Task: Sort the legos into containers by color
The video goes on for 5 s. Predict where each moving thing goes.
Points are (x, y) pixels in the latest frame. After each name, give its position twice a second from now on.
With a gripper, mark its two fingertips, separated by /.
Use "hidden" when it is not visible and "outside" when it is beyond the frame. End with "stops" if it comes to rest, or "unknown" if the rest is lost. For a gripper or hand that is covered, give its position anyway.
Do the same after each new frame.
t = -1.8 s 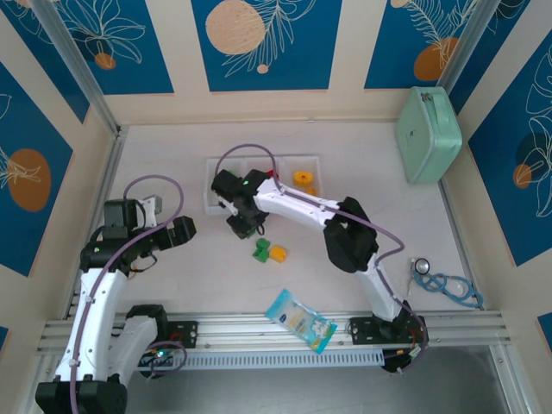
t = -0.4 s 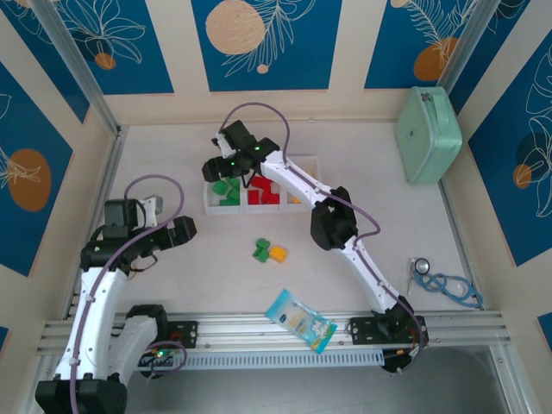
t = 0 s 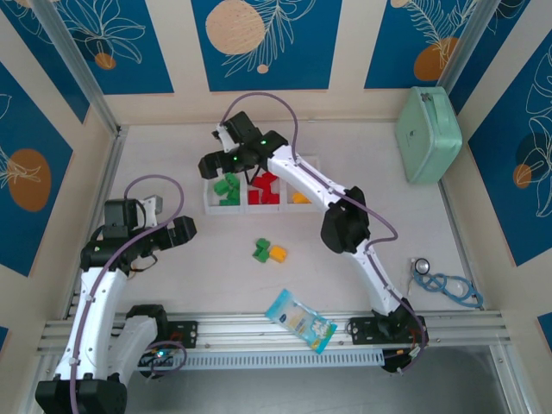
yellow lego brick: (278, 254) (278, 254) (278, 254) hidden hidden hidden hidden hidden (299, 174) (298, 178) (295, 186)
robot's left gripper: (165, 235)/(192, 227) (165, 235)/(192, 227) (166, 236)/(193, 227) (166, 236)/(192, 227) (166, 235)/(192, 227) (172, 234)/(198, 227) (189, 237)/(213, 235) (205, 243)/(226, 245) stops
robot's right gripper: (205, 173)/(231, 165) (233, 208)/(257, 192) (259, 257)/(278, 235) (275, 264)/(290, 240) (275, 262)/(284, 245) (285, 256)/(287, 251) (288, 207)/(295, 203) (296, 177)/(303, 176) (288, 168)/(295, 167) (285, 170)/(300, 170) (277, 167)/(306, 165)

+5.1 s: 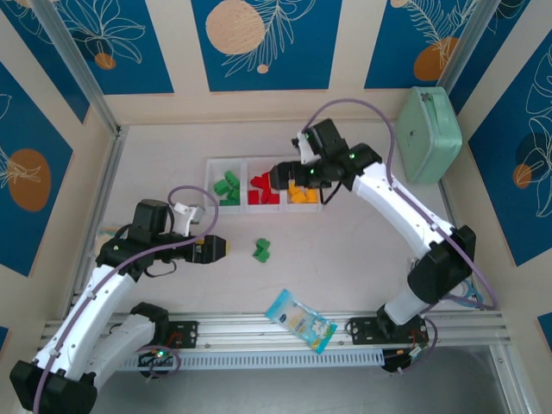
robot's left gripper: (207, 244)/(228, 247) (206, 244)/(227, 247) (205, 243)/(226, 247) (204, 243)/(225, 247) (204, 243)/(225, 247) (203, 243)/(225, 246) (201, 241)/(224, 246) (194, 240)/(218, 245) (190, 239)/(215, 244) stops
robot's right gripper: (276, 182)/(305, 180) (265, 231)/(295, 234) (247, 227)/(272, 242) (262, 239)/(278, 250) (255, 236)/(269, 246) (260, 237)/(267, 241) (258, 216)/(266, 219) (229, 187)/(236, 189) (218, 190)/(225, 192) (215, 188)/(222, 190) (212, 188)/(224, 190)

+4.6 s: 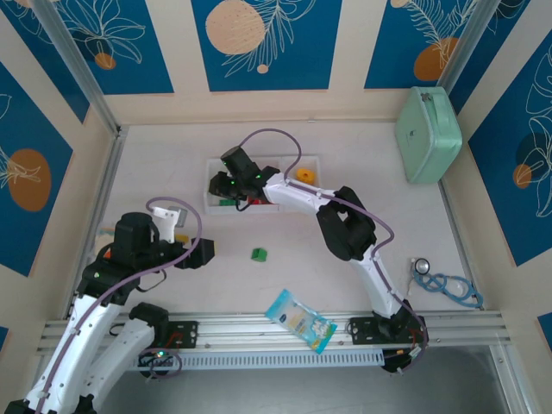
green lego brick: (260, 254) (260, 254) (260, 254) (260, 254) (260, 254) (260, 254) (254, 238) (249, 222) (244, 206) (226, 192) (223, 191)
robot's right gripper: (215, 189)/(222, 191) (210, 188)/(225, 190) (207, 178)/(230, 181) (249, 194)/(277, 187) (275, 253)/(286, 224) (267, 268)/(270, 238) (258, 262)/(261, 240) (261, 252)/(262, 244) (246, 214)/(249, 205) (229, 198)/(232, 191) (225, 195)/(228, 188)

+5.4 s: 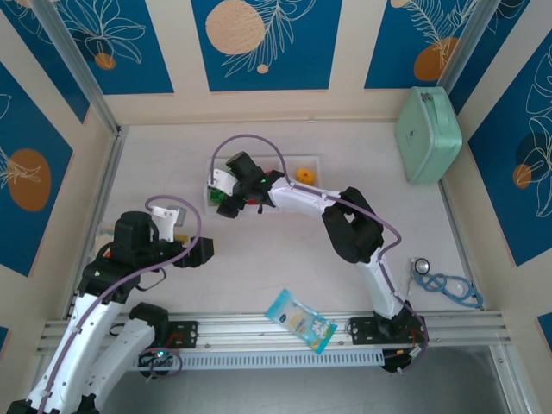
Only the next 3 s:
robot's left gripper: (188, 238)/(213, 242) (185, 238)/(211, 241) (173, 219)/(203, 218) (152, 204)/(184, 200) (137, 209)/(167, 200) (158, 202)/(187, 201) (171, 197)/(199, 202)
robot's right gripper: (222, 207)/(231, 184) (238, 180)/(255, 152) (349, 176)/(382, 171) (373, 210)/(402, 219) (348, 198)/(375, 198) (351, 194)/(379, 194) (351, 194)/(379, 194)

